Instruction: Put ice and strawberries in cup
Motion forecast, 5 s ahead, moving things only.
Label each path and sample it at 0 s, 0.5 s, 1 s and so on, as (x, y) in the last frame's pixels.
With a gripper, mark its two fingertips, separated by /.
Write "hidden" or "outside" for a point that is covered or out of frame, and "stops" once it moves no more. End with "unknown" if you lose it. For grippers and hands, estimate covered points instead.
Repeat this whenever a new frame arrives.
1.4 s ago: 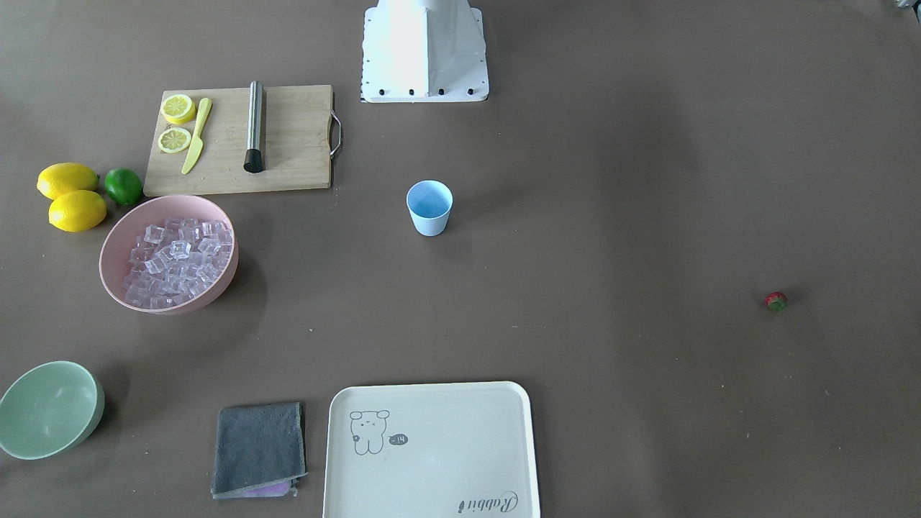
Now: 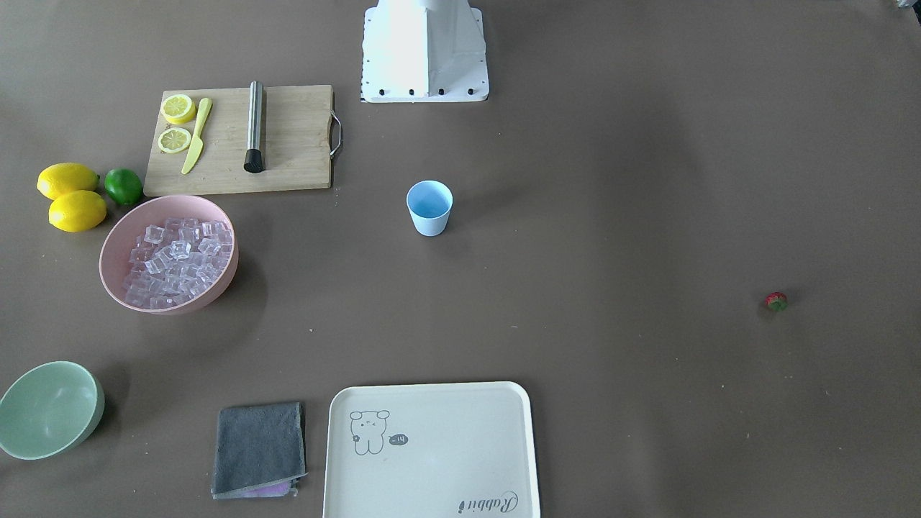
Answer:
clear ice cube: (180, 249) (180, 249) (180, 249) (180, 249) (180, 249) (180, 249) (180, 249) (186, 247) (222, 238) (322, 214) (391, 204)
robot's left gripper: outside outside outside stops
robot's right gripper: outside outside (22, 233)/outside (154, 242)/(94, 247) (192, 240)/(139, 243) (190, 243)/(155, 245) (195, 247)/(162, 250) (194, 246)/(180, 248) (235, 237)/(220, 237) (336, 218)/(322, 218) (418, 197)/(405, 196)

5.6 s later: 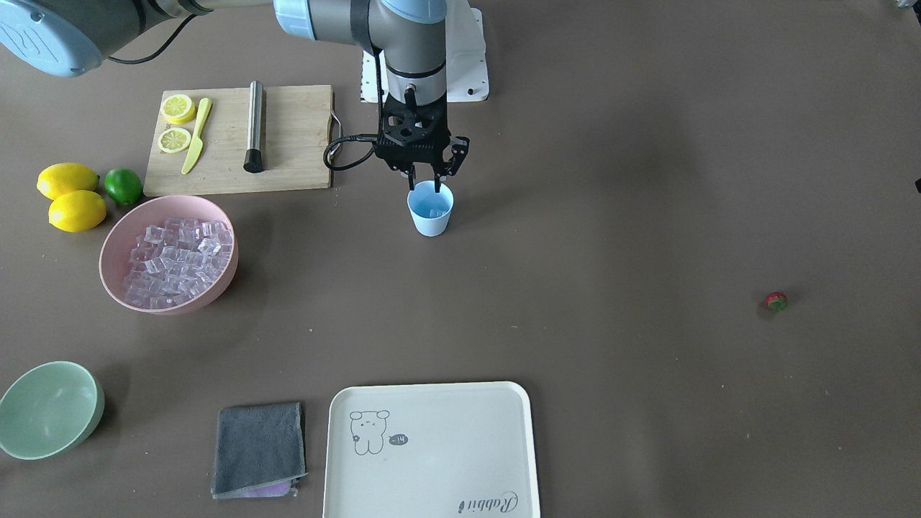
clear ice cube: (155, 265) (155, 265) (155, 265) (155, 265) (155, 265) (155, 265) (155, 265) (155, 265) (192, 254) (230, 243) (268, 231)
robot's right gripper: (438, 191)/(415, 189) (398, 197)/(342, 193) (272, 236)/(210, 241) (204, 260)/(146, 265) (177, 272)/(129, 279) (165, 267)/(123, 273) (174, 266)/(137, 270) (179, 264)/(144, 269) (174, 265)/(159, 268) (190, 253)/(176, 255) (267, 237)/(253, 237)

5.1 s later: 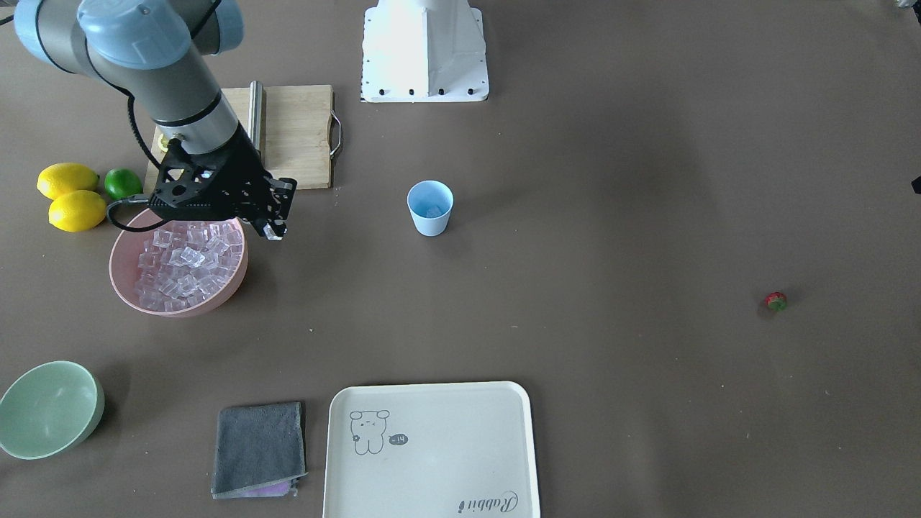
clear ice cube: (272, 230) (372, 196) (400, 199) (418, 207) (430, 213) stops
clear ice cube: (191, 256) (191, 256) (191, 256) (191, 256) (191, 256) (191, 256) (191, 256) (191, 256) (191, 256) (196, 253) (210, 243)
robot's right gripper: (280, 234)/(265, 234) (382, 199)/(369, 197) (425, 191)/(412, 189) (441, 189)/(399, 183) (413, 194)/(357, 188) (319, 225)/(261, 227) (252, 246)/(195, 252) (219, 259)/(163, 263) (212, 257)/(165, 260) (216, 257)/(176, 259) (218, 250)/(199, 252)

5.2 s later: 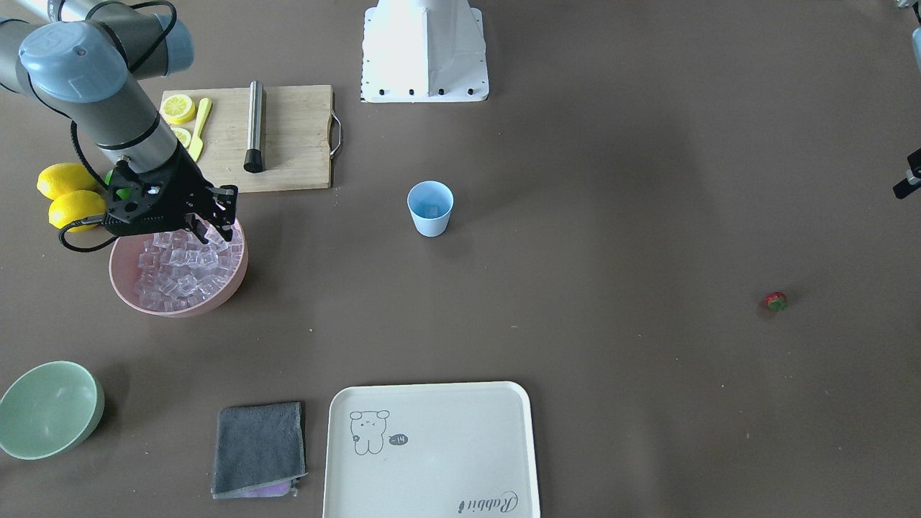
clear ice cube: (216, 239) (284, 220) (353, 201) (421, 182) (428, 191) (430, 204) (430, 211) stops
robot's left gripper: outside/(899, 196) outside/(896, 197) outside/(892, 197) outside/(892, 197) outside/(885, 195) outside/(882, 194) outside/(883, 196) outside/(874, 200) (897, 223)/(844, 201) (853, 253)/(802, 231) (823, 291)/(771, 274)
robot's right gripper: (230, 239)/(211, 241) (328, 205)/(308, 206) (407, 184)/(388, 185) (437, 185)/(419, 184) (448, 191)/(419, 189) (433, 193)/(380, 187) (283, 242)/(222, 241) (61, 257)/outside outside outside outside

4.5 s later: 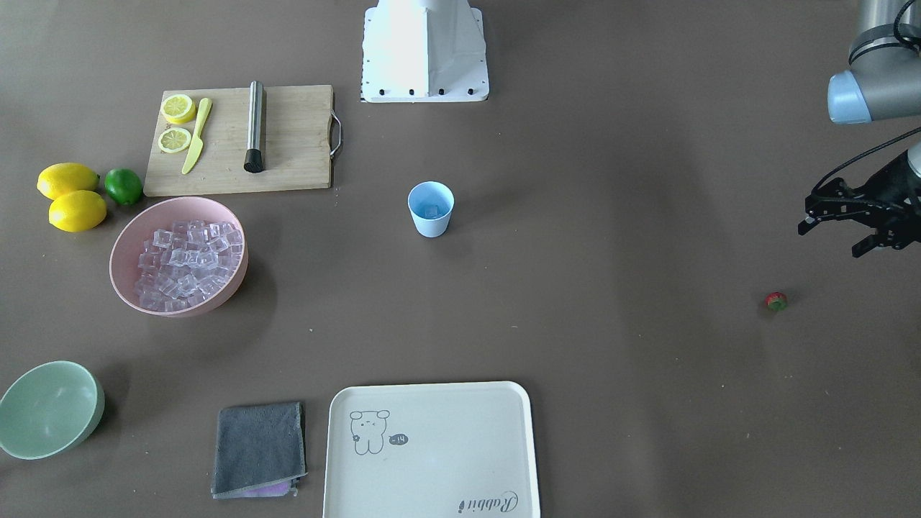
red strawberry: (774, 302) (774, 302) (774, 302) (774, 302) (774, 302) (774, 302) (773, 302) (755, 295) (692, 272) (624, 248) (552, 225)
robot's left gripper: (853, 252)/(802, 231) (823, 291)/(771, 274) (806, 301)/(754, 284) (806, 304)/(758, 288) (802, 307)/(760, 292) (796, 306)/(762, 294) (788, 305)/(755, 292) (776, 304)/(759, 297) (718, 281)/(702, 276) (570, 237)/(556, 232) (462, 194)/(449, 188)

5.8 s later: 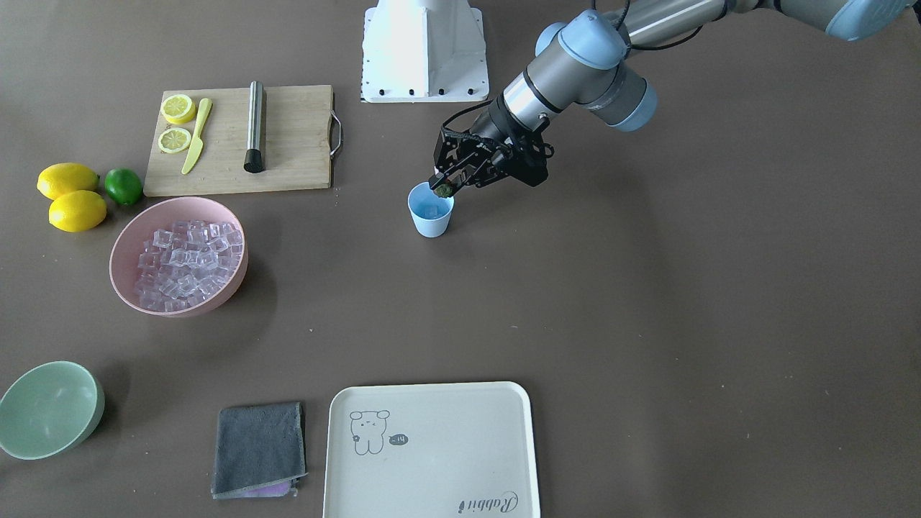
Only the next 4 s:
red strawberry: (442, 189) (432, 214) stops
robot's left gripper: (447, 192)/(433, 186) (455, 189)/(419, 172) (472, 195)/(431, 177) (572, 229)/(530, 212) (738, 250)/(692, 231) (900, 243)/(845, 222) outside outside outside

